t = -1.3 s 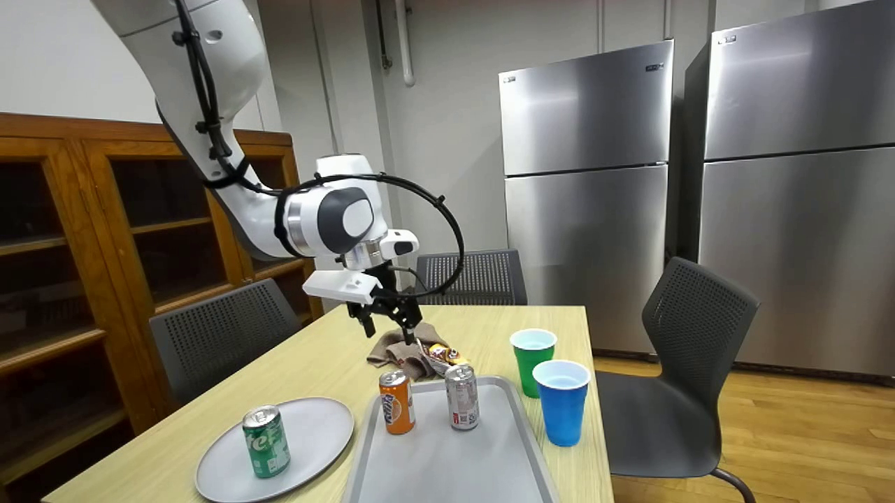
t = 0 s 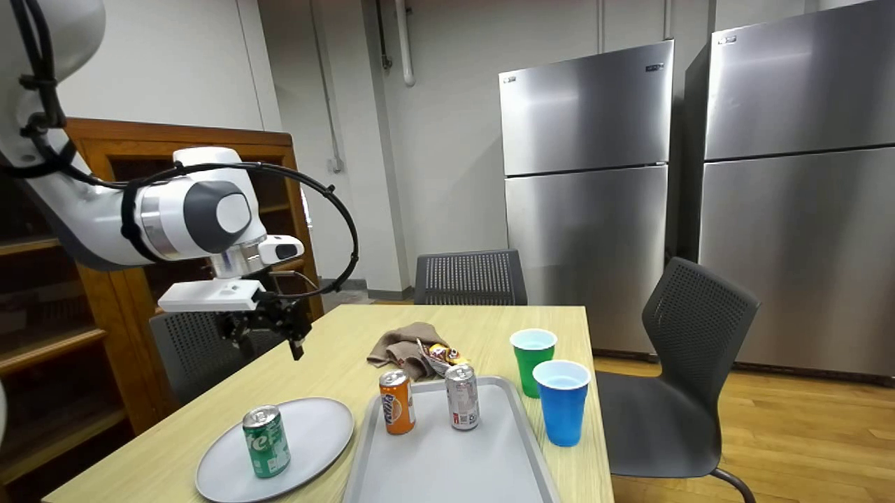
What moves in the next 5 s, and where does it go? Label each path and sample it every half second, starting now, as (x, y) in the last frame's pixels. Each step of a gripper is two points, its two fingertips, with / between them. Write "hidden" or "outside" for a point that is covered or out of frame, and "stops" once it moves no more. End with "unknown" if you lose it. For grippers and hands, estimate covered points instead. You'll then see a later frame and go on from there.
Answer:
green soda can: (266, 442) (266, 442) (266, 442) (266, 442) (266, 442) (266, 442) (266, 442) (266, 436) (270, 421) (285, 396) (303, 391)
gripper: (300, 354)/(253, 356) (280, 383)/(229, 387) (276, 398)/(224, 402) (273, 409)/(221, 413) (274, 417)/(223, 421) (277, 421)/(227, 425) (285, 421)/(236, 425) (280, 424)/(248, 427) (285, 406)/(255, 407) (299, 383)/(271, 380) (317, 379)/(289, 376)

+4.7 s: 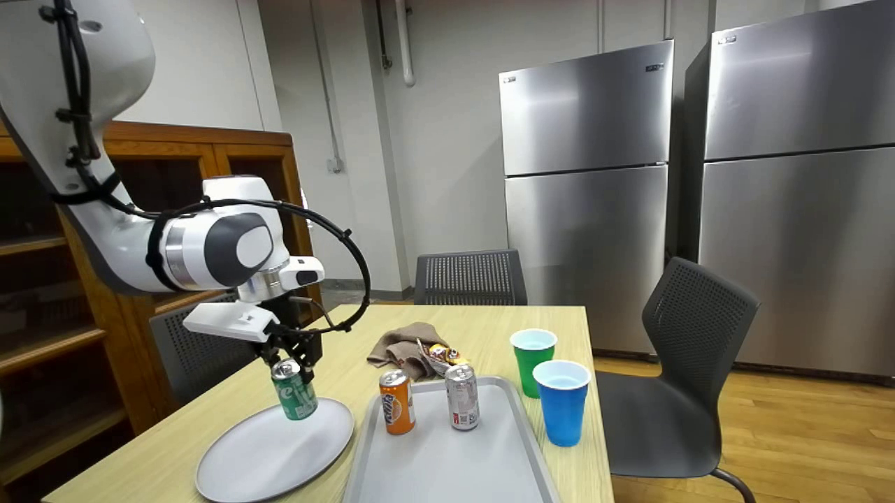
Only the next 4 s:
green soda can: (294, 388) (311, 394) (338, 398) (372, 406) (399, 420) (410, 439) (416, 446) (421, 449) (427, 452)
gripper: (308, 378)/(281, 375) (325, 382)/(297, 378) (354, 388)/(325, 383) (387, 397)/(357, 389) (417, 411)/(387, 401) (427, 432)/(395, 420) (436, 442)/(405, 431) (449, 429)/(403, 414) (445, 395)/(402, 381)

